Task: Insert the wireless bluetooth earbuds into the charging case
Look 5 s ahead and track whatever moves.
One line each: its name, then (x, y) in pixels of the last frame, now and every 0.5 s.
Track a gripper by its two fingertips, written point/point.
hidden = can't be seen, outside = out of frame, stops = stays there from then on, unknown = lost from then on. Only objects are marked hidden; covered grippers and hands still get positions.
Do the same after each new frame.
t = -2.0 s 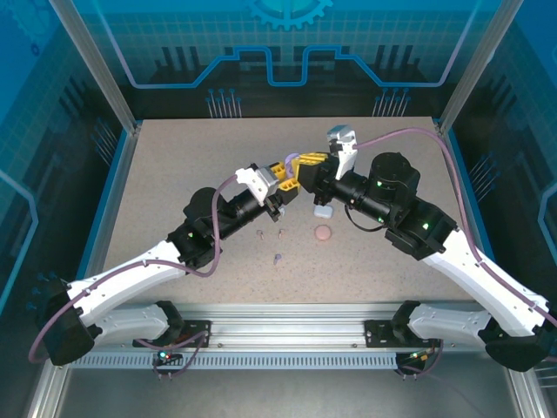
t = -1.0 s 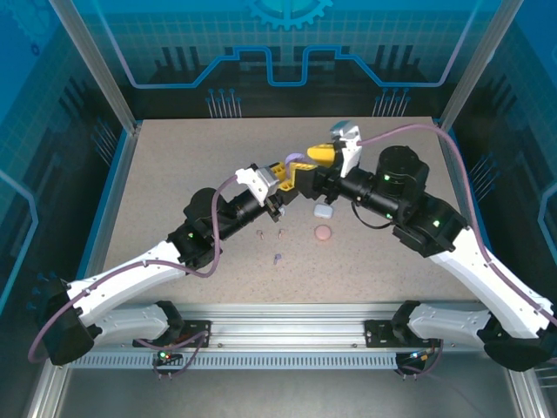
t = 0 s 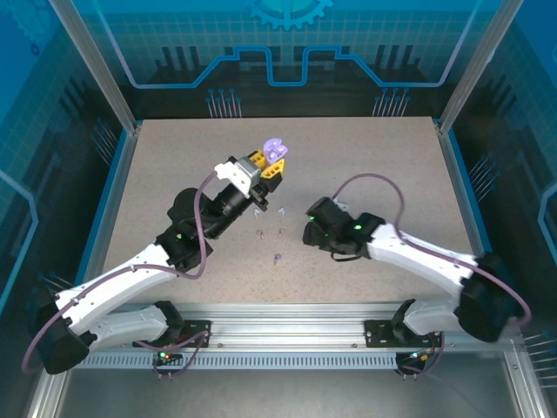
purple charging case: (275, 151) (256, 145) (238, 140) (238, 141) (238, 140) (241, 141) (248, 146) (257, 153) (262, 156) (266, 159) (267, 160)
robot's left gripper: (276, 153)/(282, 159) (252, 143)/(259, 148) (240, 143)/(247, 147) (240, 144)/(247, 148) (241, 143)/(248, 148) (243, 144)/(250, 148) (247, 147)/(254, 151) (258, 156)/(263, 161) (266, 162)/(271, 167) stops
robot's right gripper: (311, 235)/(329, 239) (277, 249)/(293, 254) (275, 254)/(286, 258) (275, 255)/(284, 258) (276, 256)/(282, 258) (277, 256)/(280, 257) (291, 244)/(294, 245) (329, 188)/(333, 189) (318, 130)/(321, 130) (293, 132)/(296, 131) (276, 146)/(278, 145)

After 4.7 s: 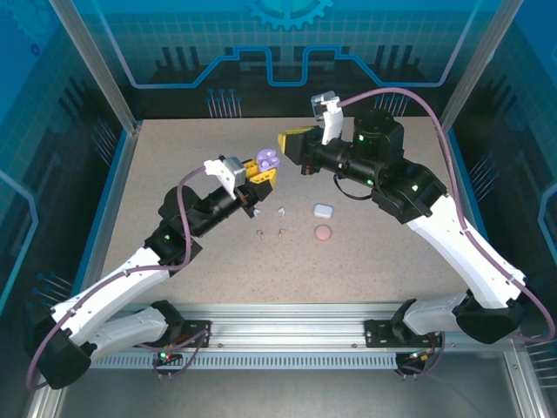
purple charging case: (267, 160) (267, 160) (267, 160) (268, 161) (270, 163) (273, 164) (276, 166) (284, 174) (290, 175) (299, 165) hidden
robot's left gripper: (269, 164)/(274, 169) (269, 164)/(274, 169) (270, 164)/(275, 170) (270, 165)/(275, 170) (271, 166)/(276, 171) (271, 166)/(276, 171) (279, 170)/(283, 175) (283, 173)/(288, 178) (289, 175)/(294, 179) (297, 169)/(301, 170) (302, 179)/(307, 178)
robot's right gripper: (283, 137)/(286, 135) (274, 148)/(277, 147) (275, 149)/(277, 148) (273, 151)/(275, 151) (268, 159)/(276, 154) (288, 133)/(306, 126) (264, 126)/(281, 122) (272, 150)/(287, 147) (316, 137)/(336, 140) (347, 186)/(366, 192) (349, 195)/(368, 201)

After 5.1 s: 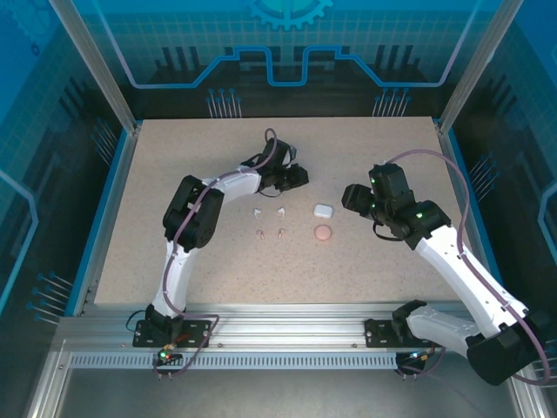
pink charging case: (323, 233) (323, 233) (323, 233) (323, 233) (323, 233) (323, 233) (322, 233) (321, 235) (324, 238) (324, 234) (315, 216)
robot's left gripper: (301, 182)/(305, 180) (295, 185)/(304, 181) (275, 171)/(291, 165) (258, 143)/(284, 137) (233, 132)/(261, 128) (228, 150)/(256, 146) (232, 163)/(258, 158) (242, 179)/(266, 173) (259, 199)/(281, 193) (272, 215)/(291, 211) (286, 217)/(299, 215)
robot's right gripper: (349, 195)/(368, 201) (349, 195)/(367, 202) (339, 205)/(360, 211) (323, 226)/(348, 232) (311, 222)/(334, 226) (312, 228)/(332, 232) (313, 229)/(329, 232) (315, 230)/(328, 232) (320, 238)/(332, 242) (322, 228)/(332, 236) (313, 209)/(321, 219)

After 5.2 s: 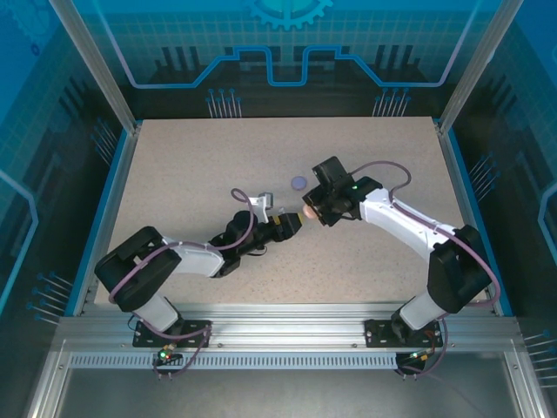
pink charging case: (311, 211) (309, 210) (309, 210) (301, 204) (293, 198) (285, 192) stops
robot's left gripper: (289, 219)/(301, 217) (296, 213)/(308, 212) (302, 210)/(310, 209) (306, 208)/(310, 207) (301, 209)/(305, 208) (285, 193)/(287, 193) (289, 199)/(291, 200) (287, 198)/(289, 199) (287, 198)/(289, 199) (285, 193)/(288, 195) (286, 192)/(289, 194)
robot's right gripper: (309, 203)/(317, 213) (306, 202)/(314, 212) (306, 202)/(313, 212) (305, 200)/(313, 211) (318, 181)/(333, 198) (314, 192)/(329, 196) (296, 200)/(309, 200) (307, 200)/(319, 203) (311, 189)/(323, 192) (296, 176)/(310, 195) (277, 176)/(290, 196)

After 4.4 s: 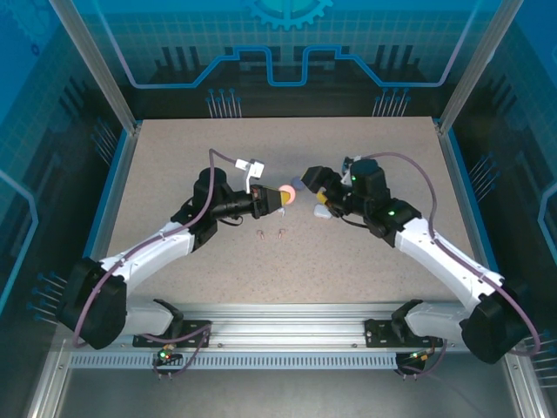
pink charging case: (286, 194) (286, 193) (286, 191) (285, 190) (285, 191) (288, 190) (292, 186) hidden (209, 169) hidden hidden
robot's left gripper: (285, 194)/(288, 195) (286, 193)/(289, 194) (285, 189)/(288, 191) (284, 186)/(288, 189) (282, 187)/(287, 190) (284, 188)/(285, 189) (284, 187)/(285, 187) (292, 192)/(292, 192) (283, 198)/(287, 199) (231, 154)/(256, 145) (223, 147)/(249, 139)
robot's right gripper: (304, 177)/(318, 194) (279, 174)/(292, 194) (278, 177)/(286, 191) (279, 176)/(285, 188) (280, 177)/(286, 190) (282, 176)/(288, 189) (296, 167)/(303, 182) (290, 182)/(294, 191) (307, 212)/(315, 222) (311, 210)/(329, 226) (312, 201)/(339, 213)

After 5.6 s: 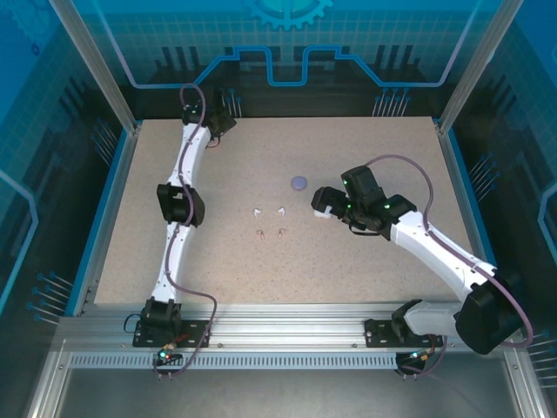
pink charging case: (213, 143) hidden hidden hidden hidden (214, 143) (216, 145) (224, 153) (237, 165) stops
robot's left gripper: (205, 142)/(225, 126) (213, 139)/(228, 119) (217, 142)/(231, 121) (236, 159)/(254, 141) (222, 139)/(240, 119) (213, 133)/(229, 114) (214, 139)/(229, 119) (225, 149)/(242, 130) (246, 161)/(269, 147) (242, 119)/(271, 111) (212, 128)/(245, 126)

